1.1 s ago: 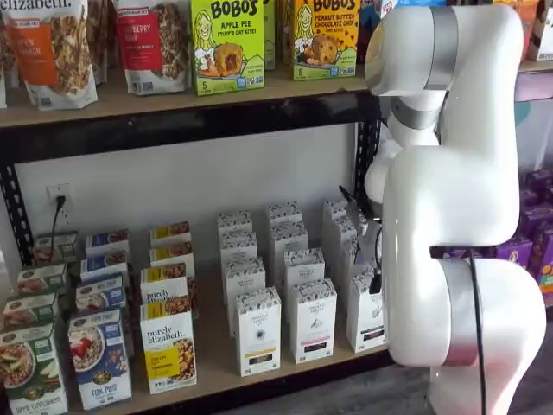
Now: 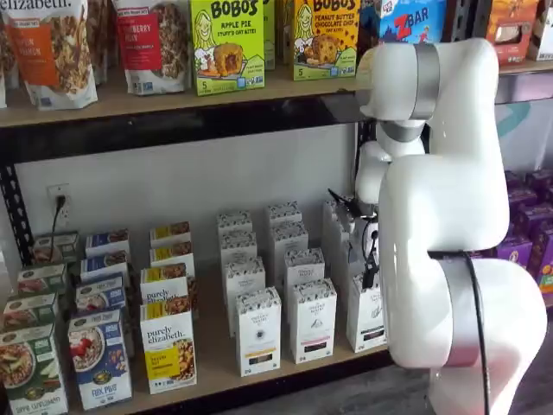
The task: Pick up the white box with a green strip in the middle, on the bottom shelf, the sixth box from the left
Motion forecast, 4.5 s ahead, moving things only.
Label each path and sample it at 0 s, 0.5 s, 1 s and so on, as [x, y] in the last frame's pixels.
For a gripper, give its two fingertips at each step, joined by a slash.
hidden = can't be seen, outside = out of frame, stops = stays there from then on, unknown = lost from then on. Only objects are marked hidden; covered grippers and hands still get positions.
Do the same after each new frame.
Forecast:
robot gripper: [366, 288]/[358, 266] [367, 293]/[358, 272] [370, 300]/[361, 278] [373, 306]/[363, 284] [373, 309]/[364, 288] [373, 309]/[365, 294] [372, 309]/[364, 295] stops

